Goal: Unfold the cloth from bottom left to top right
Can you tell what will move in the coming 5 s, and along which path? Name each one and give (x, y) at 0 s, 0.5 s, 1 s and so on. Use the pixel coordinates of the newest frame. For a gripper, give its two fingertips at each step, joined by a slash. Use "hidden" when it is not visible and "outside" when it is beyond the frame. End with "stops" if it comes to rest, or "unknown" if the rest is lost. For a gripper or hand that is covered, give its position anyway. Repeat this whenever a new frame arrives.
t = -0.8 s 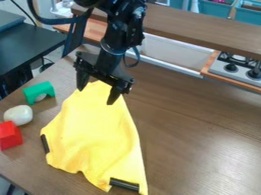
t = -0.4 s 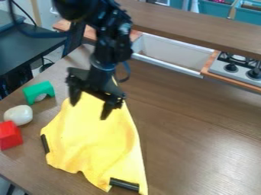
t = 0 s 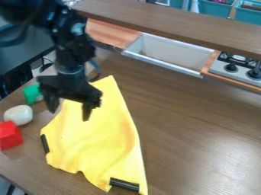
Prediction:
yellow cloth: (98, 136) (98, 136) (98, 136) (98, 136) (98, 136) (97, 137) (98, 136) (104, 136) (106, 136) (112, 129) (125, 126)
black robot gripper: (53, 113)/(85, 121) (39, 134)/(71, 135) (27, 148)/(60, 145) (23, 155)/(55, 150) (23, 158)/(54, 153) (35, 155)/(48, 153) (43, 142)/(51, 142) (73, 121)/(80, 120) (108, 110)/(115, 108) (146, 104)/(152, 102) (173, 99)/(179, 97)

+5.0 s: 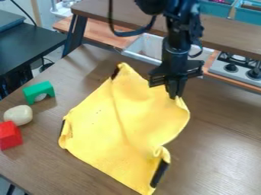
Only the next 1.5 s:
yellow cloth: (125, 126) (133, 129) (138, 131) (140, 131)
black robot gripper: (173, 99)/(179, 97) (190, 104)/(196, 102) (201, 107)/(210, 105) (203, 110)/(220, 106)

